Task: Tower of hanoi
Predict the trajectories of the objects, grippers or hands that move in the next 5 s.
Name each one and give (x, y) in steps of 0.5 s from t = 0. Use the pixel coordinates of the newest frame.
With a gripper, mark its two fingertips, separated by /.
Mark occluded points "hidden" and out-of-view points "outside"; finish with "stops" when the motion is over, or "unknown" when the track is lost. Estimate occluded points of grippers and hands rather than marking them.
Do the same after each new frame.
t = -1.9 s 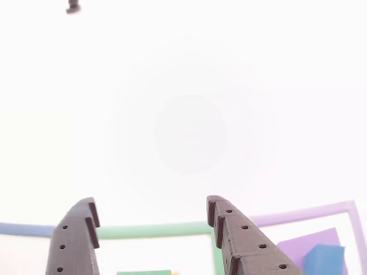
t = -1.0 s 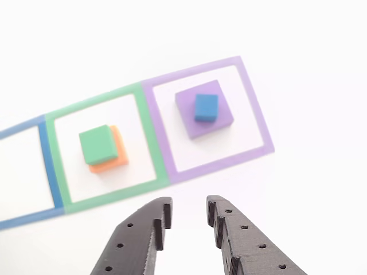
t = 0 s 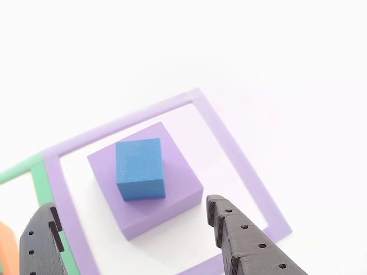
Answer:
small blue cube: (140, 170) (142, 186) (154, 196) (166, 200) (178, 204) stops
large purple block: (145, 180) (147, 199) (156, 210) (163, 214) (170, 218) (187, 211) (200, 159) (220, 132) (250, 141) (280, 164) (310, 197)
black two-finger gripper: (52, 203)/(210, 197) (52, 203)/(210, 197) (66, 202)/(211, 196) (102, 199)/(212, 196) (138, 197)/(213, 196) (145, 197)/(213, 196) stops

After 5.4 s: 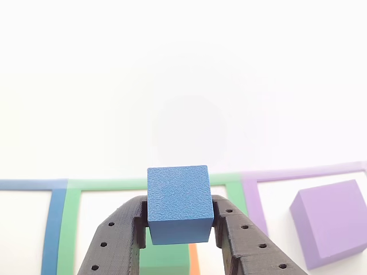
small blue cube: (180, 205) (180, 205) (180, 205) (177, 210) (160, 239) (124, 215) (85, 174) (52, 177) (1, 233) hidden hidden
large purple block: (334, 224) (344, 221) (352, 219) (354, 219) (333, 234) (266, 192) (199, 137) (168, 127) (142, 167) (122, 206) (111, 197)
black two-finger gripper: (145, 197)/(213, 196) (145, 197)/(213, 196) (145, 197)/(213, 196) (117, 197)/(211, 196) (92, 198)/(210, 196) (130, 198)/(210, 197) (153, 199)/(210, 197) (96, 200)/(210, 197) (33, 207)/(210, 197) (0, 217)/(210, 197) (0, 217)/(210, 197)

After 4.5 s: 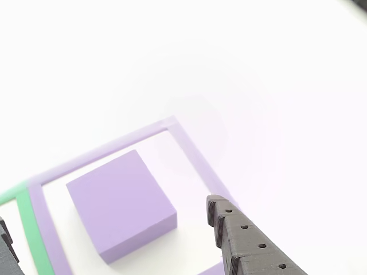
large purple block: (122, 206) (111, 197) (108, 211) (113, 217) (118, 218) (124, 221) (130, 223) (130, 218) (143, 204) (146, 201) (146, 201)
black two-finger gripper: (0, 217)/(210, 197) (0, 217)/(210, 197) (0, 217)/(210, 197) (0, 217)/(210, 197) (3, 216)/(210, 197) (16, 212)/(210, 197) (30, 208)/(210, 197) (47, 204)/(210, 197) (70, 200)/(211, 197) (75, 199)/(212, 197) (75, 199)/(212, 197)

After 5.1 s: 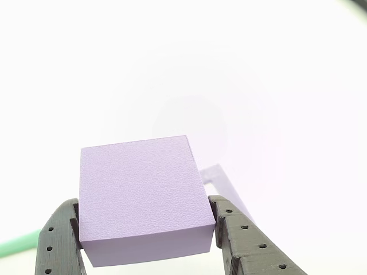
small blue cube: hidden hidden hidden (222, 168) (300, 187) (364, 187) hidden hidden hidden hidden (274, 256)
large purple block: (146, 201) (146, 201) (146, 201) (146, 201) (146, 201) (146, 201) (146, 201) (146, 201) (142, 205) (124, 217) (97, 232)
black two-finger gripper: (75, 199)/(212, 197) (75, 199)/(212, 197) (75, 199)/(212, 197) (75, 199)/(212, 197) (75, 199)/(212, 197) (75, 199)/(212, 197) (75, 199)/(212, 197) (75, 199)/(212, 197) (56, 202)/(211, 197) (83, 201)/(210, 197) (148, 197)/(210, 197)

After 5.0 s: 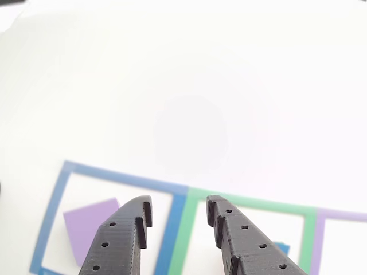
small blue cube: (274, 256) (176, 136) (147, 148) (132, 200) (130, 230) (147, 230) (158, 224) (166, 221) (176, 222) stops
large purple block: (97, 232) (64, 147) (32, 168) (12, 224) (0, 259) (0, 261) (0, 256) (0, 250) (0, 247) (0, 243) (42, 264)
black two-finger gripper: (148, 197)/(210, 197) (170, 198)/(210, 197) (77, 199)/(210, 197) (61, 201)/(210, 197) (52, 203)/(210, 197) (52, 203)/(210, 197) (52, 203)/(210, 197) (83, 201)/(211, 197) (135, 197)/(211, 197) (146, 197)/(212, 197) (146, 197)/(212, 197)

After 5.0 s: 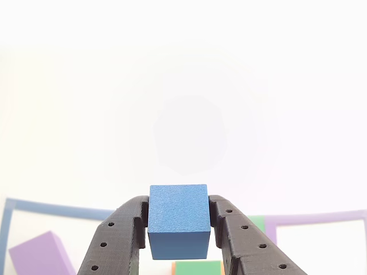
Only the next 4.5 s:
small blue cube: (179, 222) (179, 222) (179, 222) (179, 222) (179, 222) (179, 222) (179, 222) (173, 215) (133, 227) (93, 240)
large purple block: (42, 264) (90, 171) (133, 162) (147, 183) (172, 243) (162, 234) (173, 246) (170, 240) (133, 243) (96, 245)
black two-finger gripper: (146, 197)/(212, 197) (146, 197)/(212, 197) (146, 197)/(212, 197) (146, 197)/(212, 197) (146, 197)/(212, 197) (146, 197)/(212, 197) (146, 197)/(212, 197) (118, 196)/(210, 197) (138, 197)/(210, 197) (158, 197)/(210, 197)

